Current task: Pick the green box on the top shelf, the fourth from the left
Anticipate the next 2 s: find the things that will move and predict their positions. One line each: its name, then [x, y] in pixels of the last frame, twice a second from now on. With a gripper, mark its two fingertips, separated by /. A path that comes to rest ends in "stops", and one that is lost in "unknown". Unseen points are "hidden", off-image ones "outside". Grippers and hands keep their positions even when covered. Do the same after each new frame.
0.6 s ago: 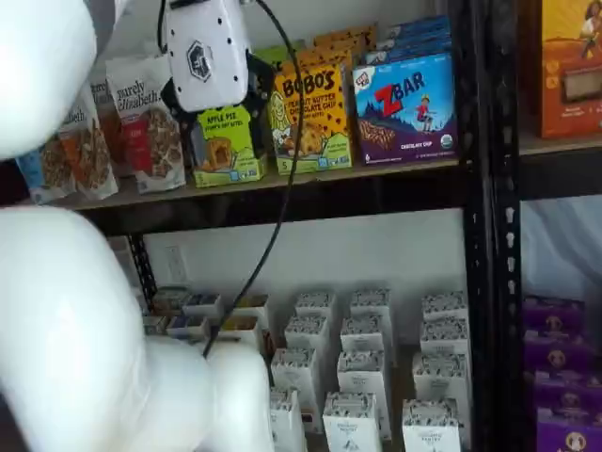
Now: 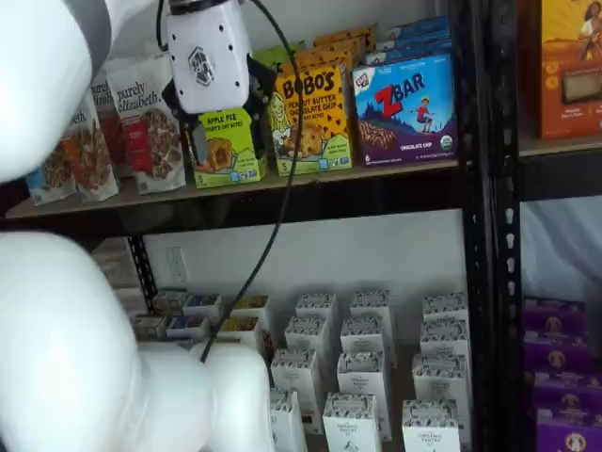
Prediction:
white gripper with black fingers: [200, 164]/[260, 157] [204, 163]/[261, 156] [200, 152]/[254, 145] [197, 138]/[247, 131] [196, 125]/[244, 118]

